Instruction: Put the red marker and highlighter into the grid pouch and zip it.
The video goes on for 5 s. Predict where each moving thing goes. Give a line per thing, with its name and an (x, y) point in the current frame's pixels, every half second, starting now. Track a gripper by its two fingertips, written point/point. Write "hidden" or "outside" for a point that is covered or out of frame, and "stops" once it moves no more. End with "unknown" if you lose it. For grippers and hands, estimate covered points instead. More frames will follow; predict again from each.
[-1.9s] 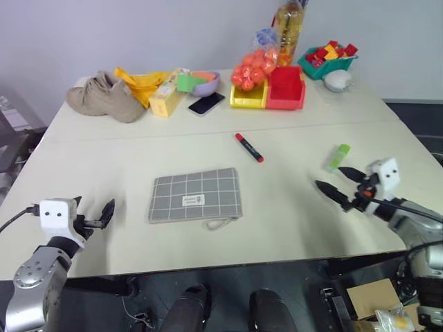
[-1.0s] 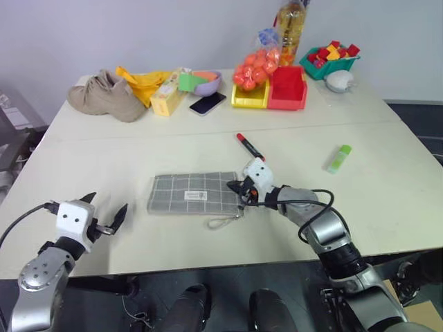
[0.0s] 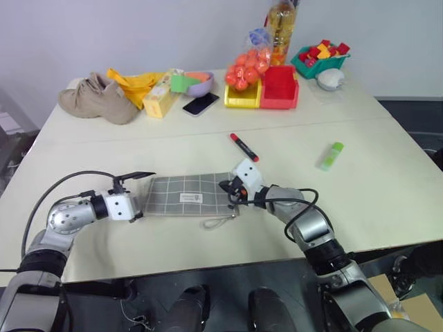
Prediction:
gray grid pouch: (190, 195) (191, 186) (191, 174) (192, 159) (195, 158) (198, 157) (209, 155) (190, 142) (184, 142) (184, 142) (190, 141)
red and black marker: (246, 147) (246, 147) (246, 147) (246, 147) (246, 147) (246, 147) (246, 147) (246, 147) (246, 147) (240, 141) (228, 142)
left gripper: (156, 173)/(152, 210) (151, 174)/(154, 199) (157, 176)/(160, 189) (162, 174)/(165, 179) (168, 173)/(170, 178) (173, 172)/(176, 177) (183, 169)/(186, 173) (167, 160)/(171, 163) (162, 160)/(167, 163) (163, 160)/(168, 163) (168, 158)/(173, 161)
right gripper: (219, 185)/(220, 182) (225, 175)/(232, 169) (233, 163)/(247, 152) (244, 151)/(264, 136) (232, 154)/(245, 145) (220, 158)/(225, 154) (189, 178)/(192, 176) (204, 174)/(215, 159) (239, 161)/(250, 149) (246, 152)/(251, 147) (239, 154)/(244, 147)

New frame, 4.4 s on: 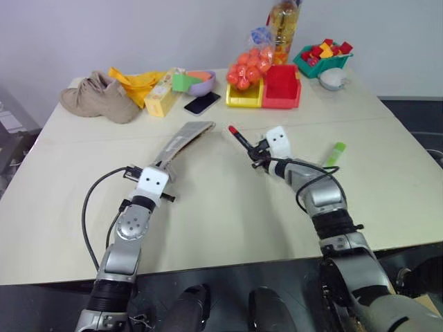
gray grid pouch: (183, 142) (188, 140) (196, 145) (207, 158) (210, 163) (212, 160) (215, 159) (215, 158) (216, 158) (221, 159) (226, 155)
red and black marker: (244, 141) (228, 140) (230, 150) (226, 161) hidden hidden hidden hidden hidden hidden hidden
green highlighter: (335, 157) (335, 157) (335, 157) (335, 157) hidden hidden (323, 149) (285, 146) (255, 163) (249, 164) (236, 163)
left gripper: (162, 160)/(167, 163) (167, 158)/(172, 160) (174, 160)/(178, 164) (186, 170)/(189, 175) (189, 173)/(192, 178) (190, 170)/(193, 175) (193, 168)/(196, 173) (193, 166)/(195, 171) (194, 166)/(197, 171) (199, 167)/(201, 172) (202, 168)/(205, 173)
right gripper: (248, 151)/(253, 147) (239, 152)/(244, 145) (239, 159)/(243, 152) (235, 169)/(239, 155) (259, 159)/(273, 138) (299, 151)/(319, 139) (312, 149)/(328, 145) (282, 153)/(289, 144) (254, 171)/(259, 158) (253, 170)/(255, 158) (240, 172)/(243, 147)

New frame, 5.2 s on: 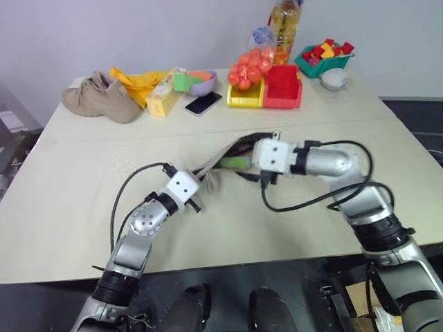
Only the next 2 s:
gray grid pouch: (228, 154) (235, 136) (239, 133) (230, 146) (210, 159)
green highlighter: (231, 163) (240, 133) (246, 131) (235, 145) hidden
left gripper: (204, 168)/(206, 173) (206, 154)/(210, 158) (210, 151)/(214, 156) (200, 156)/(204, 161) (171, 161)/(187, 174)
right gripper: (235, 172)/(238, 143) (228, 183)/(240, 154) (210, 169)/(223, 158) (237, 153)/(242, 149) (263, 163)/(273, 154)

